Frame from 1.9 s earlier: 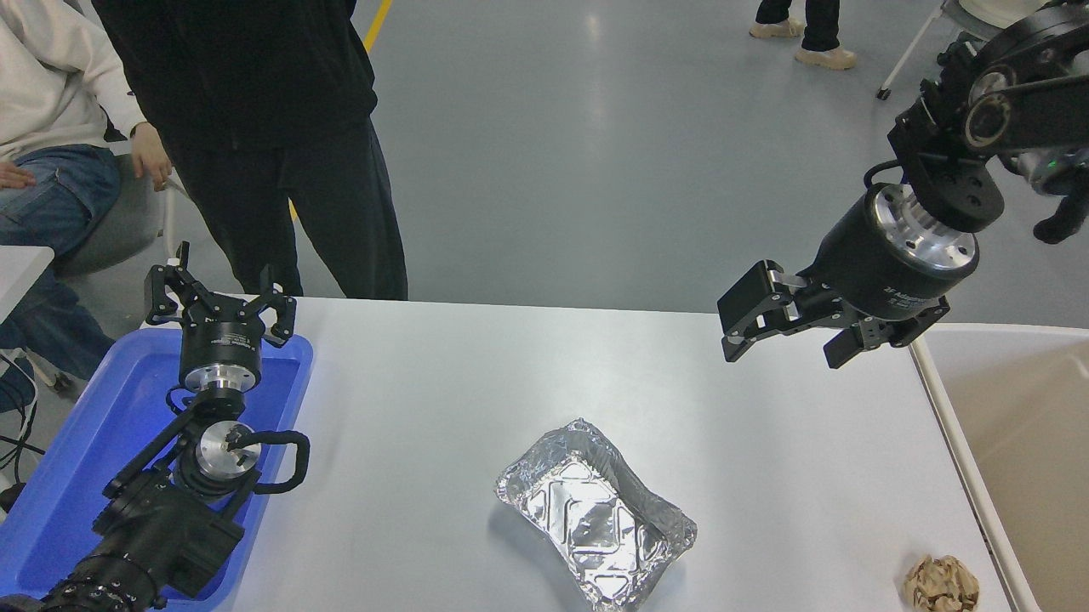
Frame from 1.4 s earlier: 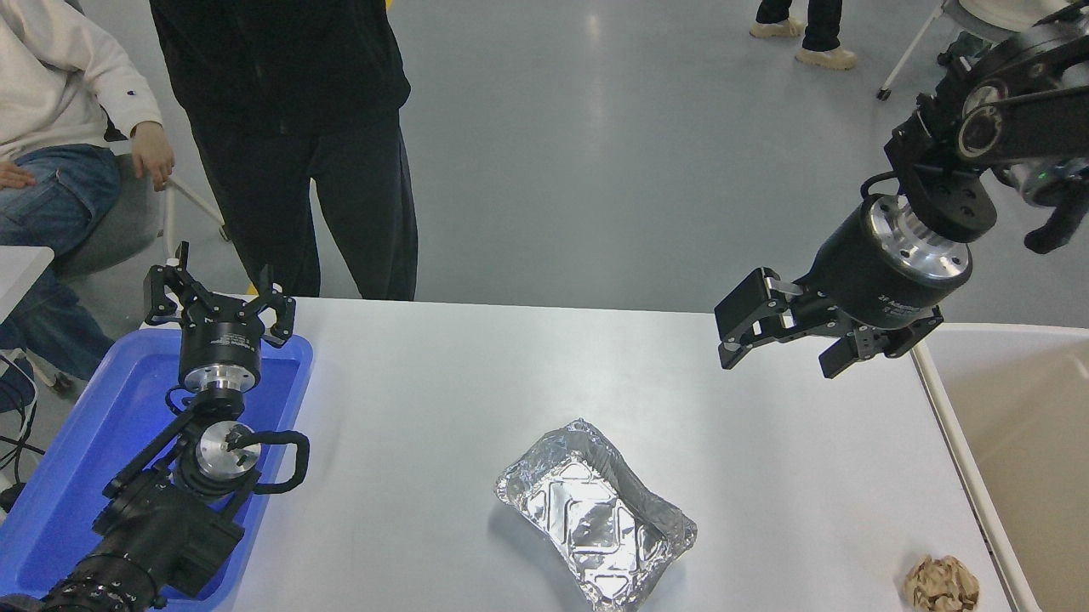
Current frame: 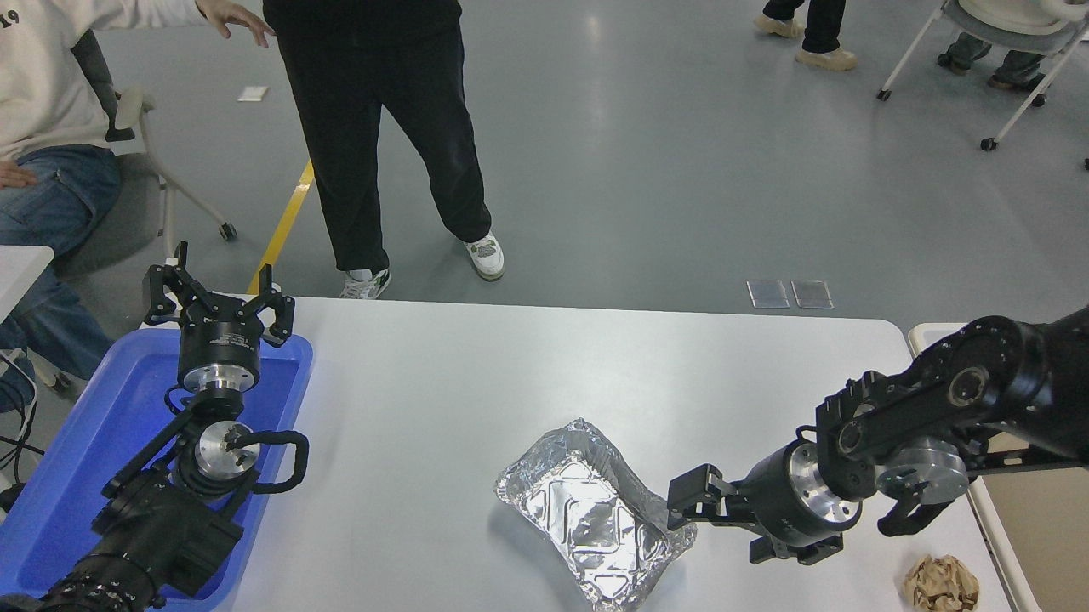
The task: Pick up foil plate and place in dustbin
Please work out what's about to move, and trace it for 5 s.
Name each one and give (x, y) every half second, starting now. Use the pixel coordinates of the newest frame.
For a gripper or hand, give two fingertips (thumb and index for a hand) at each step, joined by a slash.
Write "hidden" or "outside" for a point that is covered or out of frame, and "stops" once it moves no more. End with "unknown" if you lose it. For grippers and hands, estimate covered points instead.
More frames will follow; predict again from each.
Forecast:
crumpled foil plate: (594, 515) (594, 515) (594, 515) (594, 515) (594, 515) (594, 515) (576, 518) (580, 497) (600, 437) (660, 352) (865, 208)
seated person's right hand: (226, 36)/(265, 46) outside (132, 187)/(146, 204) (94, 187)/(111, 214) stops
standing person's hand: outside outside outside outside outside outside (420, 32)/(425, 42) (383, 33)/(387, 44) (379, 46)/(385, 59) (374, 55)/(380, 68) (363, 58)/(371, 69)
robot's right gripper: (678, 524)/(754, 556) (645, 552)/(718, 586) (629, 555)/(698, 592) (625, 558)/(691, 594) (626, 559)/(688, 594) (637, 572)/(664, 586) (646, 580)/(646, 580) (651, 560)/(651, 560) (689, 485)/(689, 485) (755, 374)/(755, 374) (931, 272)/(931, 272)

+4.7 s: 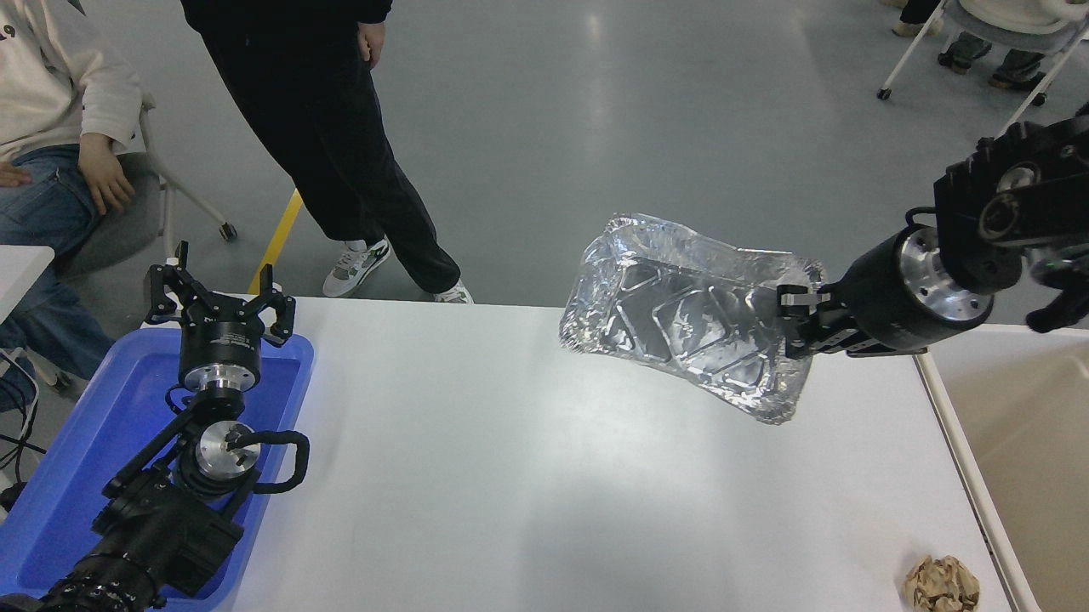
crumpled foil plate: (692, 316) (983, 135) hidden hidden (1086, 384) (1067, 424) hidden hidden hidden hidden hidden
seated person's left hand: (20, 172)/(31, 180) (22, 175)/(32, 185) (21, 172)/(30, 181) (20, 170)/(29, 179) (20, 170)/(29, 179) (20, 170)/(29, 179) (20, 170)/(29, 179) outside outside (14, 134)/(25, 160) (19, 163)/(37, 177)
seated person's right hand: (90, 187)/(104, 214) (90, 190)/(104, 218) (90, 188)/(104, 214) (90, 187)/(104, 214) (90, 187)/(104, 214) (90, 187)/(104, 214) (90, 187)/(104, 214) (90, 188)/(105, 215) (68, 174)/(77, 199) (48, 134)/(39, 165) (44, 149)/(34, 173)
robot's right gripper: (794, 350)/(794, 350) (1073, 209)/(1073, 209) outside outside outside outside outside outside outside (984, 212)/(1036, 267) (888, 209)/(961, 241)

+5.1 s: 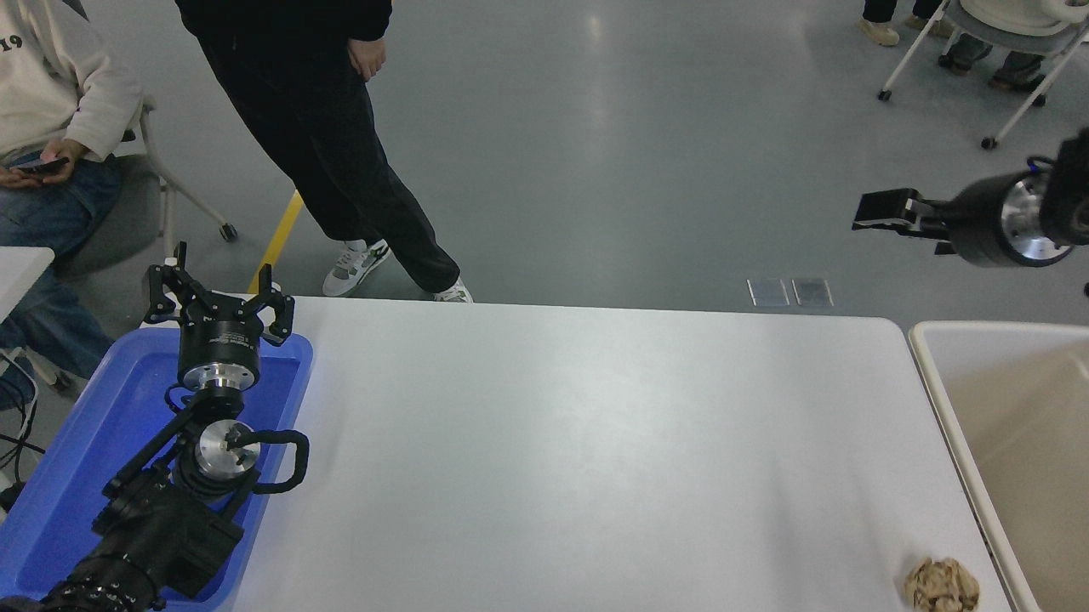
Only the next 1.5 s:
robot's right gripper: (867, 221)/(943, 245) (774, 305)/(854, 306) (749, 375)/(829, 369) (752, 394)/(837, 388)

